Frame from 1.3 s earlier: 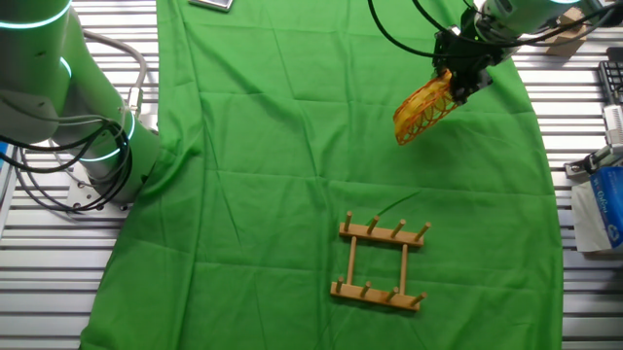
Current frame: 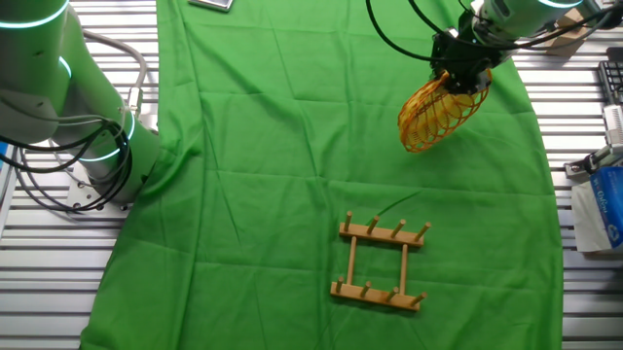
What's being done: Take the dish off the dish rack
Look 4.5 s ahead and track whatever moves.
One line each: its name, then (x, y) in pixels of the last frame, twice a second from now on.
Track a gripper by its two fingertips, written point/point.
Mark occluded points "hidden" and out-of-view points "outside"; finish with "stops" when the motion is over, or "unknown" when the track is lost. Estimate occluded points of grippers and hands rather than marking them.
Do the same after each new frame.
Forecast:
yellow wicker basket: (443, 109) (442, 111) (440, 114) (440, 115) (440, 111) (441, 103) (430, 101) (416, 96) stops
gripper: (434, 83)/(437, 89) (433, 84)/(436, 90) (431, 87)/(435, 92) (431, 87)/(435, 92) (429, 78)/(433, 83) (430, 75)/(433, 80) (425, 69)/(437, 87) (422, 68)/(440, 92) (423, 77)/(434, 91) (428, 84)/(429, 84)

